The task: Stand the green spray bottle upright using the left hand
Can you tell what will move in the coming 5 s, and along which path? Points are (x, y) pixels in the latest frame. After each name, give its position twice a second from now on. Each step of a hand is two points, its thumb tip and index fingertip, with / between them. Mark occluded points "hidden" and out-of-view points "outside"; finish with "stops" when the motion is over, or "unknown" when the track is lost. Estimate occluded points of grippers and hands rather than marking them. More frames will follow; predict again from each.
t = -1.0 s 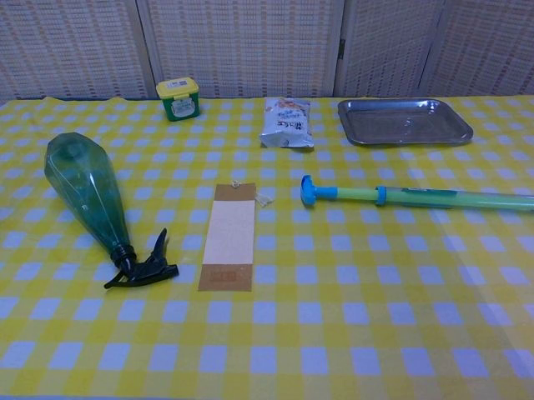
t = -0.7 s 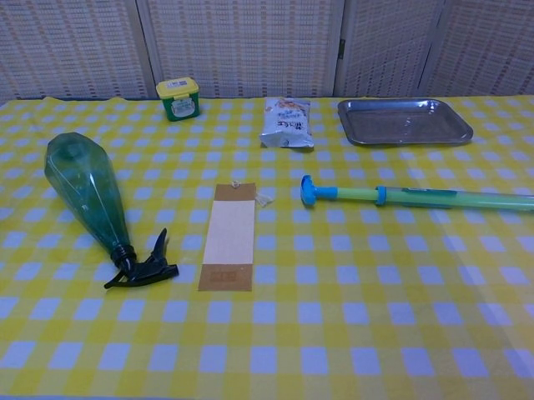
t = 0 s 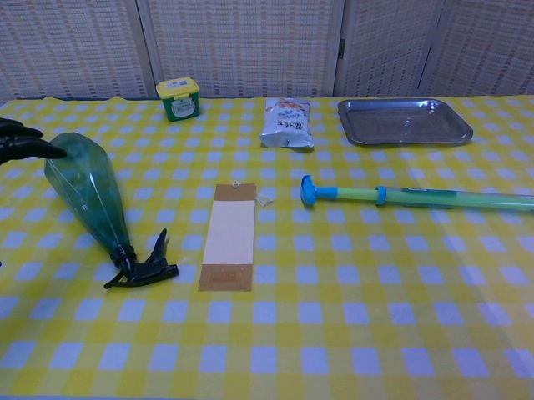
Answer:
green spray bottle: (98, 203) (98, 203) (98, 203) (99, 203) (99, 203) (103, 200) (104, 193) (97, 194) (92, 195) (81, 193) (69, 168)
left robot hand: (1, 263)/(65, 154) (42, 244)/(97, 181) (68, 245)/(120, 194) (92, 257)/(140, 214) (102, 257)/(147, 217) (120, 249)/(160, 212) (130, 238)/(152, 211) (132, 240)/(154, 211) (132, 242)/(149, 215) (128, 237)/(134, 214) (121, 199)/(118, 176)

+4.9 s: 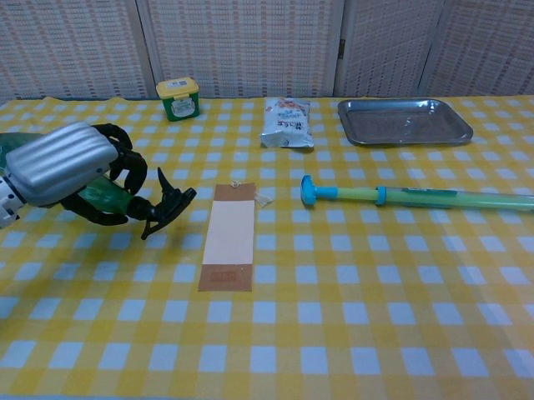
green spray bottle: (73, 177) (57, 145) (43, 111) (37, 107) (39, 129) (43, 143) (35, 145) (27, 148) (23, 149) (12, 156) (12, 156)
left robot hand: (127, 220)/(128, 196) (104, 143)/(88, 121) (71, 61)/(46, 42) (43, 41)/(19, 26) (39, 72)/(16, 55) (43, 89)/(20, 72) (28, 92)/(6, 74) (6, 94)/(0, 77) outside outside outside

